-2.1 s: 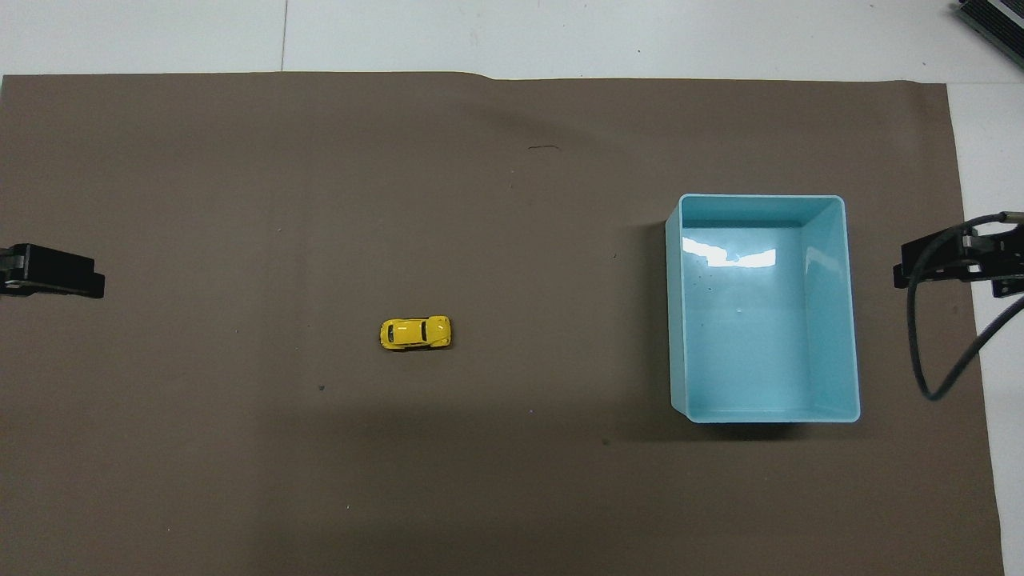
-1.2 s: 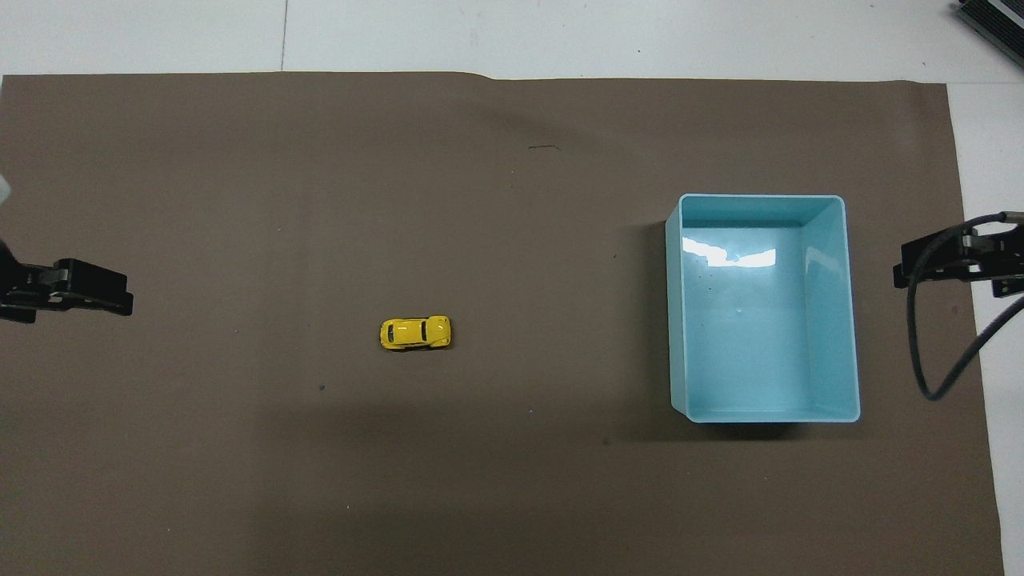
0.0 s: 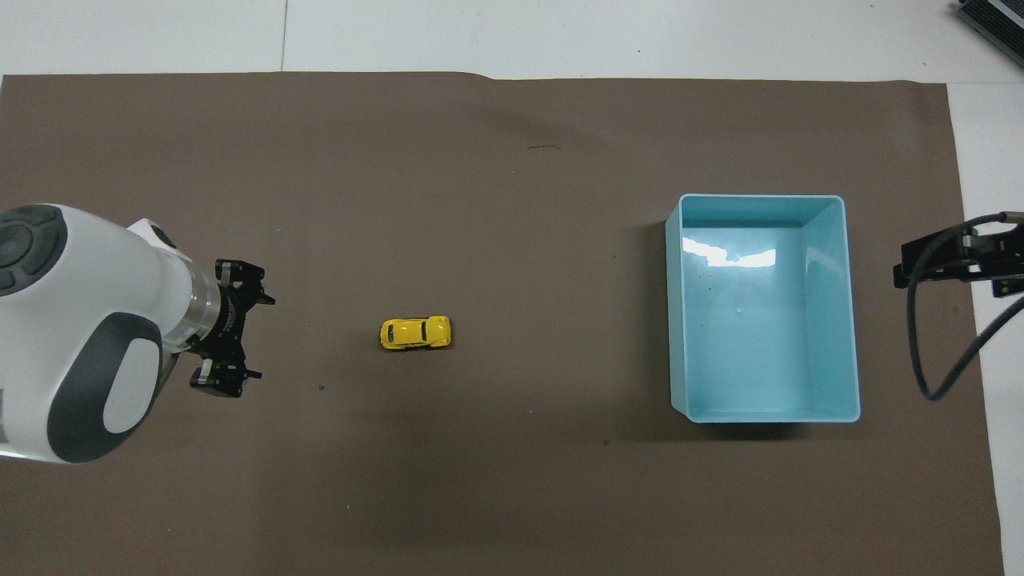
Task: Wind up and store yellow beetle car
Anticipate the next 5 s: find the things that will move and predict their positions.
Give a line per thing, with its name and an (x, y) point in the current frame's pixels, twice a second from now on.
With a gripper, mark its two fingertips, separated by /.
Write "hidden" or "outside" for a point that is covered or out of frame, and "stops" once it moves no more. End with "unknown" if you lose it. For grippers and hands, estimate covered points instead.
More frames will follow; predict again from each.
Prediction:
yellow beetle toy car: (416, 333) (416, 333) (416, 333) (416, 333) (412, 339) (372, 339) (336, 337) (323, 338) (422, 331) (558, 318) (626, 307)
robot's left gripper: (267, 301)/(258, 369) (361, 288)/(378, 346) (407, 303)/(422, 357) (415, 318)/(425, 357) (412, 326)/(416, 352) (371, 325)/(374, 351) (332, 322)/(334, 348) (320, 319)/(323, 349) (314, 284)/(318, 341) (306, 254)/(312, 313) (296, 220)/(300, 283)

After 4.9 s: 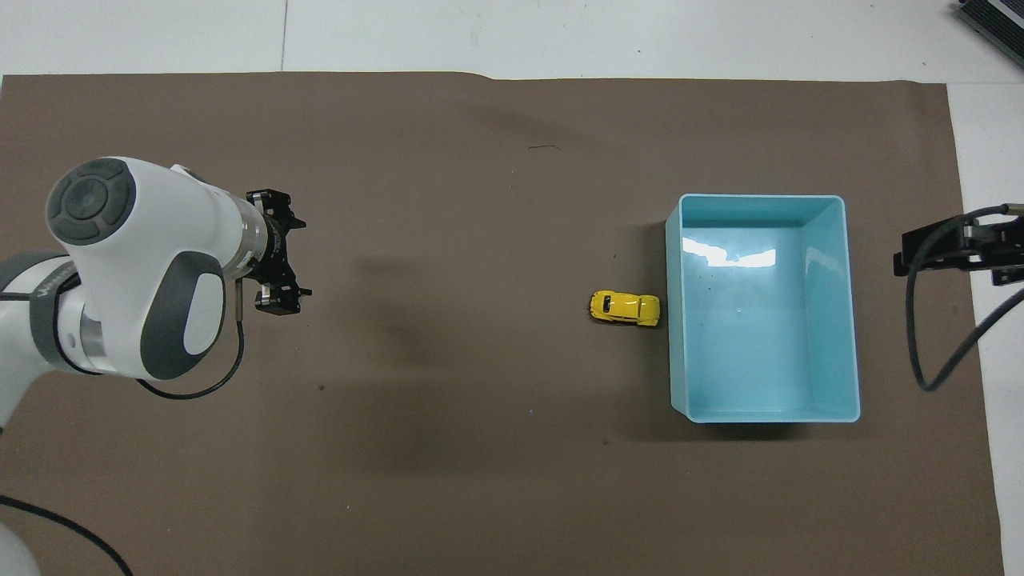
robot's left gripper: (297, 226)/(303, 288) (268, 191)/(257, 260) (248, 204)/(208, 264) (225, 233)/(160, 270) (189, 256)/(113, 268) (147, 273)/(62, 278) (117, 283)/(24, 289) stops
robot's right gripper: (993, 274)/(901, 265) (957, 273)/(867, 257) (886, 293)/(808, 245) (807, 297)/(758, 229) (702, 307)/(684, 236) (664, 308)/(662, 243) (653, 324)/(650, 264) (630, 339)/(626, 284) (631, 333)/(628, 299) (625, 323)/(621, 294) (622, 304)/(614, 273)

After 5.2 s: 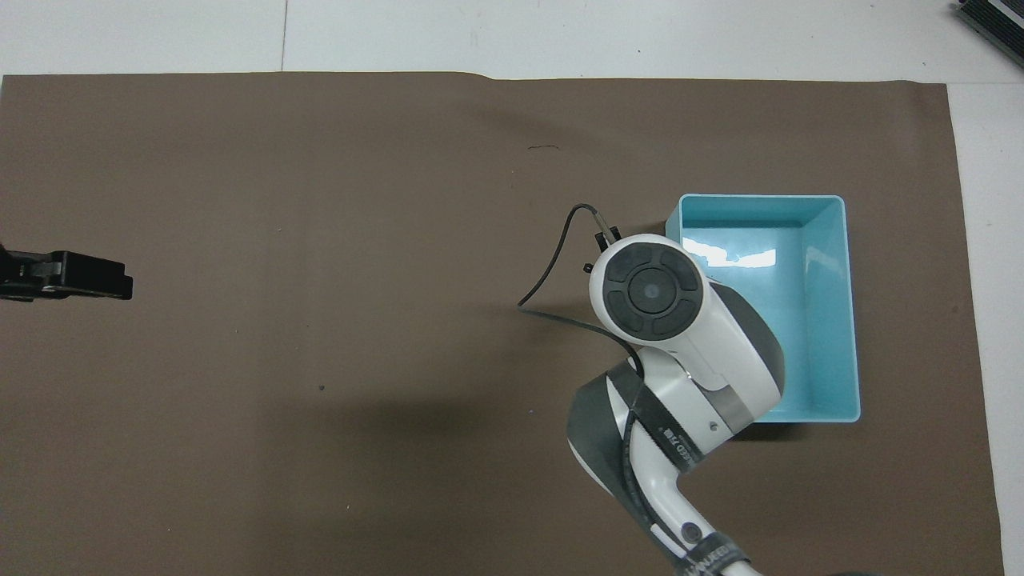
yellow beetle toy car: hidden (650, 285) (709, 288) (771, 282) (769, 301) (739, 323) (730, 332) stops
robot's right gripper: (632, 297)/(619, 267) (663, 293)/(638, 268) (719, 293)/(686, 279) (789, 288)/(757, 282) (780, 304)/(748, 304) (749, 328)/(720, 329) (743, 333)/(715, 335) (765, 325)/(710, 327) (838, 285)/(773, 284) (900, 266)/(825, 263) (968, 278)/(881, 274)

